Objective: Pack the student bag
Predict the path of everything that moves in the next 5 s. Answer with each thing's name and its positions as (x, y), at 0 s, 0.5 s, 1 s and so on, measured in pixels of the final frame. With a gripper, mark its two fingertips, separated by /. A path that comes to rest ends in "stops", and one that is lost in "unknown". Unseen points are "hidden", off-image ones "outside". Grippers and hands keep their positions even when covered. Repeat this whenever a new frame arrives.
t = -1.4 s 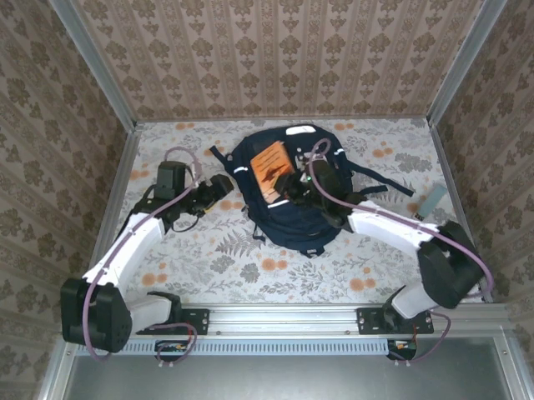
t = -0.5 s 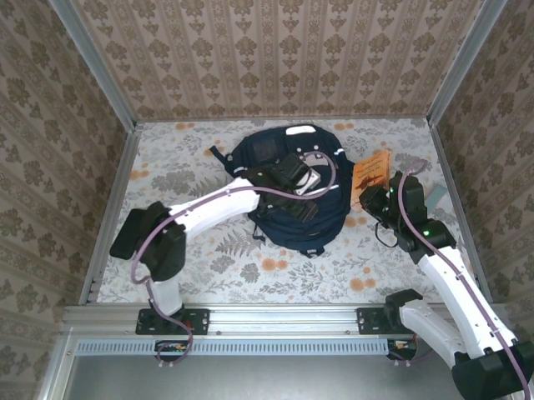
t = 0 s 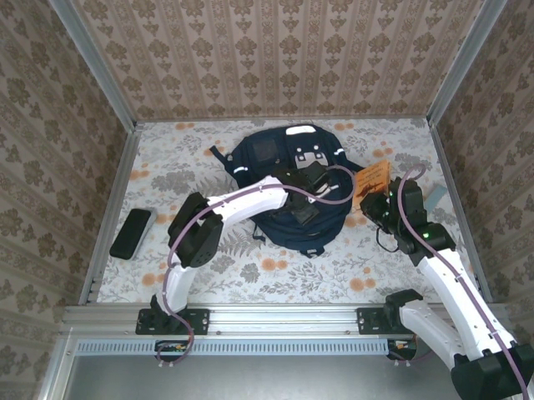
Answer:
orange book: (370, 186) (370, 190) (369, 195) (348, 202) (317, 197) (296, 182) (292, 179) (292, 178) (293, 177) (294, 177) hidden
left gripper: (318, 212)/(304, 224) (315, 199)/(304, 209) (313, 186)/(305, 194) (312, 180)/(305, 187) (308, 178)/(302, 185) (304, 173)/(298, 179) (303, 171)/(296, 178) (302, 171)/(296, 178) (304, 171)/(297, 177) (303, 170)/(297, 180) (277, 179)/(273, 194)
right gripper: (365, 198)/(361, 205) (365, 202)/(361, 208) (365, 205)/(361, 212) (351, 208)/(347, 215) (322, 202)/(320, 209) (305, 185)/(302, 192) (302, 182)/(299, 189) (302, 182)/(299, 189) (313, 188)/(309, 197) (335, 198)/(329, 211) (317, 203)/(312, 218)

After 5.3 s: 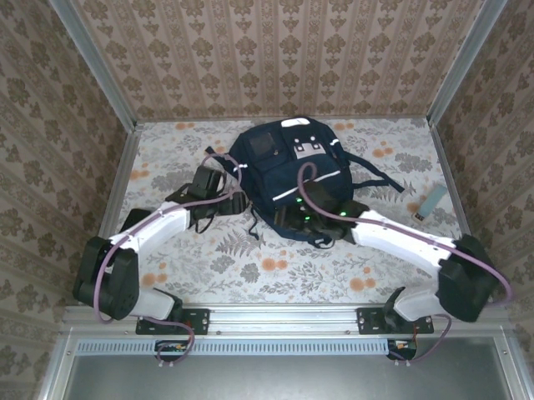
left gripper: (245, 194)/(245, 210) (236, 194)/(238, 209) (248, 202)/(249, 217) (268, 212)/(266, 227) (276, 210)/(273, 223) (276, 210)/(273, 223) (276, 211)/(273, 223) (278, 213)/(273, 226) (279, 215)/(274, 229) (276, 215)/(271, 230) (270, 214)/(265, 228)
right gripper: (278, 208)/(275, 224) (256, 208)/(256, 225) (278, 209)/(277, 222) (297, 206)/(295, 219) (301, 204)/(299, 219) (303, 208)/(300, 223) (302, 212)/(300, 226) stops

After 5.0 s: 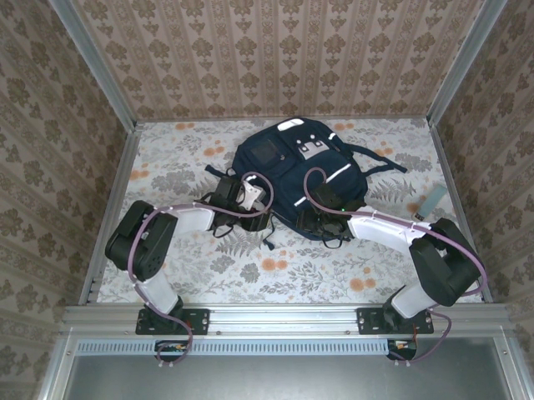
left gripper: (270, 214)/(265, 228) (272, 214)/(268, 226) (275, 214)/(270, 224) (277, 216)/(273, 228) (259, 206)/(259, 219) (239, 206)/(244, 220) (239, 206)/(244, 220) (244, 202)/(249, 215) (248, 198)/(254, 211) (253, 197)/(257, 208) (256, 197)/(259, 206)
right gripper: (300, 214)/(298, 226) (299, 214)/(297, 225) (298, 213)/(295, 225) (298, 214)/(295, 228) (285, 224)/(284, 241) (255, 213)/(253, 223) (248, 211)/(245, 220) (254, 210)/(251, 218) (260, 209)/(257, 217) stops

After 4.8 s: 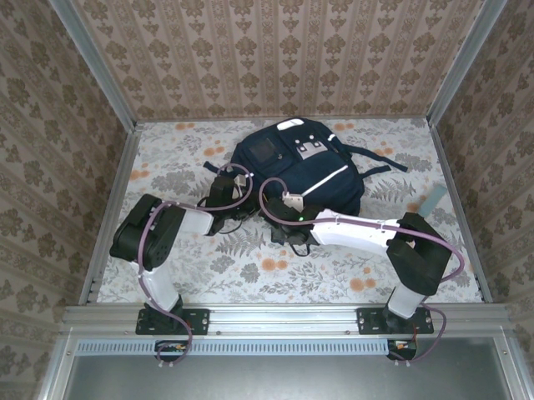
navy backpack: (299, 177) (299, 177) (299, 177) (297, 176) (294, 176) (291, 176) (285, 177) stops
left gripper: (256, 197)/(259, 206) (256, 197)/(259, 205) (256, 197)/(259, 205) (254, 195)/(258, 203) (252, 193)/(255, 201) (247, 189)/(250, 197) (233, 179)/(237, 189) (238, 187)/(244, 198) (254, 199)/(260, 211) (266, 208)/(271, 219) (265, 210)/(270, 220)
right gripper: (263, 207)/(259, 215) (258, 206)/(255, 214) (254, 204)/(250, 213) (268, 205)/(265, 212) (287, 205)/(284, 212) (302, 209)/(299, 216) (297, 219)/(297, 233) (288, 218)/(290, 233) (289, 223)/(292, 236) (290, 227)/(294, 239) (288, 230)/(294, 243)

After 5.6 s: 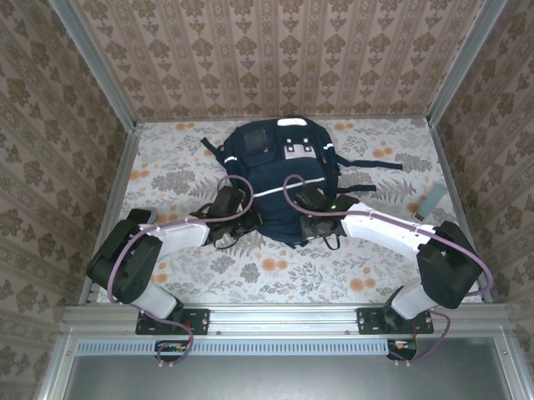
navy backpack: (281, 177) (273, 177) (267, 177) (267, 177) (267, 177) (267, 176) (268, 176) (268, 176) (268, 176) (265, 173) (262, 172)
left gripper: (259, 215)/(262, 223) (228, 204)/(231, 212) (229, 212)/(234, 222) (234, 216)/(238, 225) (236, 218)/(239, 226) (235, 219)/(239, 227) (241, 207)/(244, 221) (273, 195)/(268, 211) (296, 200)/(285, 214) (292, 203)/(283, 213) (284, 202)/(278, 209)
right gripper: (301, 225)/(303, 238) (277, 228)/(280, 241) (260, 228)/(265, 242) (263, 229)/(268, 243) (280, 223)/(283, 236) (298, 203)/(300, 215) (313, 181)/(312, 197) (315, 179)/(314, 196) (323, 178)/(322, 193) (320, 171)/(319, 185) (306, 163)/(309, 175)

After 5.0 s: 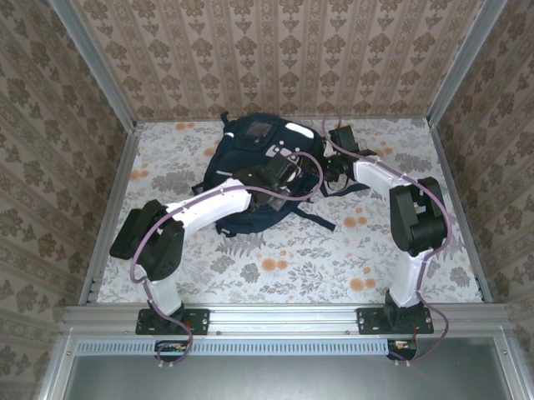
left gripper: (284, 202)/(278, 209) (284, 202)/(278, 209) (284, 202)/(278, 209) (282, 203)/(277, 209) (280, 203)/(275, 210) (279, 203)/(274, 210) (275, 203)/(269, 209) (272, 202)/(266, 209) (272, 202)/(266, 209) (275, 194)/(270, 206) (275, 186)/(268, 202)
right gripper: (306, 163)/(309, 175) (305, 163)/(307, 175) (305, 164)/(307, 175) (302, 173)/(302, 184) (299, 169)/(302, 179) (300, 170)/(303, 181) (295, 175)/(298, 186) (292, 178)/(296, 188) (296, 177)/(300, 188) (290, 193)/(294, 205) (330, 164)/(330, 176)

